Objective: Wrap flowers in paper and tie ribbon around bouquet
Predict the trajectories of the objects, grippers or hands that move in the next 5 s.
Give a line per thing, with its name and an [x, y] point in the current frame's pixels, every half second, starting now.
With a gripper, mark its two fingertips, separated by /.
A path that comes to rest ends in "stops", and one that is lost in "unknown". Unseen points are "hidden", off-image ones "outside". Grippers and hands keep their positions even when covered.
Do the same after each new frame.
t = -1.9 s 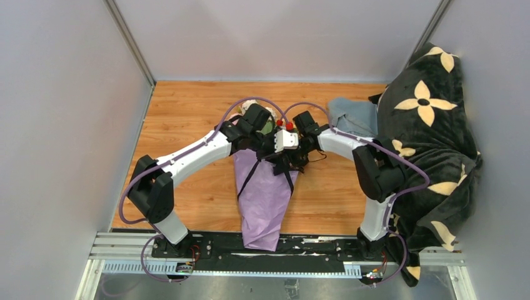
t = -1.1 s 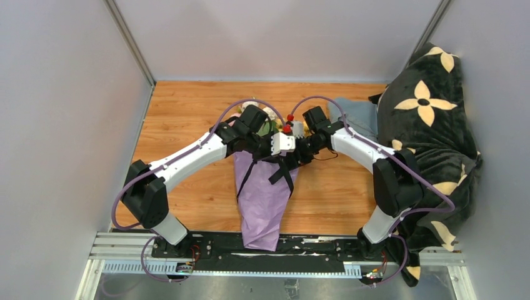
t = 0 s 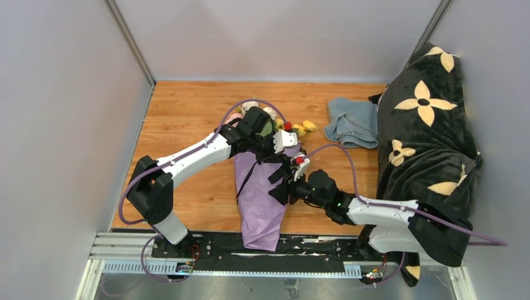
black ribbon: [268, 171] [267, 170] [266, 169] [264, 170] [262, 172] [263, 172] [263, 172] [263, 172] [262, 171] [256, 171] [253, 174]
robot's left gripper: [278, 159]/[278, 159] [278, 159]/[278, 159] [278, 161]/[278, 161] [269, 163]/[269, 178] [271, 150]/[271, 156] [280, 156]/[285, 165] [288, 149]/[293, 159] [283, 163]/[287, 170] [273, 151]/[273, 151] [219, 153]/[219, 153] [214, 160]/[214, 160]
robot's right gripper: [269, 191]/[276, 186] [266, 178]/[276, 175] [272, 173]/[272, 173] [283, 183]/[283, 183] [282, 200]/[282, 200] [282, 201]/[282, 201] [283, 197]/[283, 197] [282, 196]/[282, 196] [291, 191]/[291, 191] [297, 180]/[297, 180] [286, 169]/[286, 169]

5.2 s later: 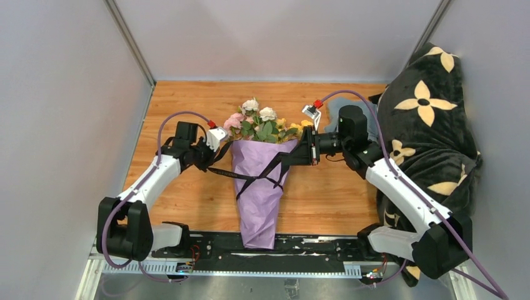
flower bouquet in purple paper: [263, 168] [263, 164] [263, 157] [264, 150] [266, 149] [273, 150] [275, 149] stops
black ribbon: [253, 174] [265, 173] [256, 174] [247, 175] [242, 174] [242, 177] [243, 178] [244, 177] stops
robot's left gripper: [213, 163]/[213, 163] [200, 178]/[200, 178] [176, 180]/[176, 180] [181, 168]/[186, 174] [258, 144]/[261, 165] [269, 148]/[272, 169] [283, 141]/[285, 149] [282, 142]/[282, 142] [283, 144]/[283, 144] [286, 145]/[286, 145] [281, 141]/[281, 141]
robot's right gripper: [282, 162]/[282, 162] [321, 147]/[321, 147] [359, 160]/[359, 160] [328, 148]/[328, 148] [287, 118]/[287, 118] [272, 117]/[272, 117] [271, 125]/[271, 125] [285, 184]/[289, 180] [278, 193]/[280, 190] [279, 196]/[280, 194] [283, 176]/[291, 158]

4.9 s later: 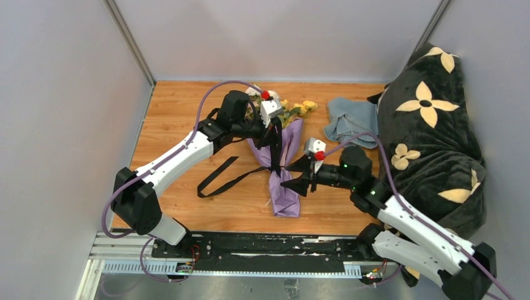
flower bouquet in purple paper: [277, 147] [277, 147] [277, 147] [276, 147] [275, 147] [275, 147] [275, 147] [275, 147] [270, 143] [266, 141] [264, 142]
black ribbon: [246, 173] [246, 173] [247, 170] [249, 167] [252, 168] [256, 167] [260, 167] [259, 165] [258, 160] [258, 159] [255, 167]
robot's left gripper: [281, 141]/[281, 141] [281, 142]/[281, 142] [280, 143]/[280, 143] [224, 145]/[235, 162] [203, 166]/[212, 180] [198, 177]/[198, 177] [185, 159]/[190, 171] [246, 164]/[245, 187] [240, 170]/[240, 170] [224, 169]/[224, 169] [256, 153]/[256, 153]
robot's right gripper: [280, 183]/[284, 169] [275, 165]/[286, 152] [279, 147]/[279, 147] [288, 133]/[288, 133] [288, 124]/[288, 124] [304, 110]/[304, 110] [317, 107]/[317, 107] [296, 115]/[296, 115] [327, 90]/[327, 90] [352, 100]/[352, 100] [310, 184]/[325, 180]

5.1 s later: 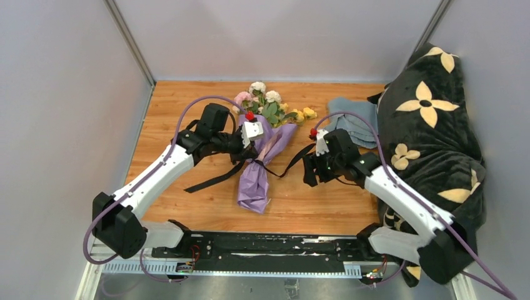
flower bouquet in purple paper: [264, 143] [270, 148] [274, 148] [278, 152] [280, 160] stops
black ribbon: [255, 168] [256, 174] [260, 174] [264, 175] [267, 179] [269, 180] [271, 182] [272, 183] stops
robot's left gripper: [258, 156]/[258, 156] [263, 166]/[263, 166] [279, 156]/[279, 156] [282, 157]/[282, 157] [282, 158]/[282, 158] [272, 155]/[271, 177] [285, 170]/[274, 191] [287, 179]/[282, 187] [284, 176]/[284, 176] stops
robot's right gripper: [304, 180]/[319, 173] [273, 182]/[280, 164] [263, 179]/[270, 162] [263, 174]/[265, 167] [266, 170]/[266, 170] [270, 180]/[270, 180] [274, 184]/[274, 184] [275, 184]/[275, 184] [280, 183]/[284, 173] [319, 145]/[332, 142] [324, 159]/[336, 159]

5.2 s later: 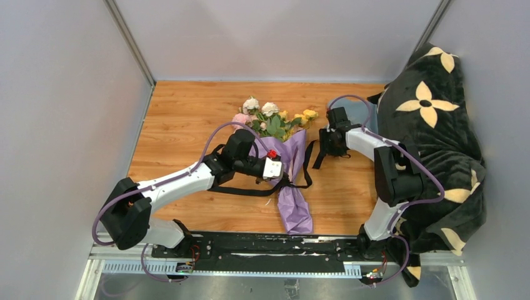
black ribbon: [277, 182] [277, 182] [277, 181] [269, 179] [257, 181] [251, 181] stops
robot's left gripper: [288, 178]/[288, 178] [289, 177]/[289, 177] [289, 177]/[289, 177] [283, 181]/[283, 181] [278, 184]/[278, 184] [277, 182]/[277, 182] [278, 180]/[278, 180] [276, 165]/[278, 185] [222, 120]/[232, 127] [223, 153]/[235, 161] [233, 154]/[233, 154]
robot's right gripper: [323, 155]/[334, 155] [321, 143]/[333, 143] [327, 146]/[327, 146] [267, 113]/[267, 113] [237, 148]/[249, 135] [286, 160]/[293, 147] [275, 191]/[279, 177] [276, 176]/[276, 176] stops

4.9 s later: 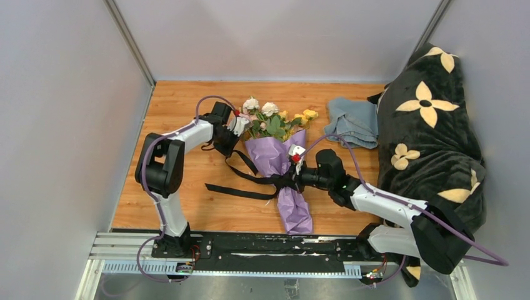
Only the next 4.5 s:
black ribbon: [249, 181] [256, 186] [272, 194] [282, 201] [289, 205] stops
robot's left gripper: [231, 155]/[231, 155] [268, 180]/[268, 180] [333, 205]/[333, 205] [328, 176]/[316, 202] [269, 171]/[265, 192] [269, 182]/[269, 183] [266, 189]/[266, 189] stops
robot's right gripper: [277, 180]/[277, 180] [274, 175]/[274, 175] [281, 176]/[281, 176] [283, 179]/[283, 179] [275, 189]/[275, 189] [273, 192]/[273, 192] [279, 181]/[282, 174] [279, 185]/[281, 182] [276, 191]/[277, 183] [279, 190]/[281, 183]

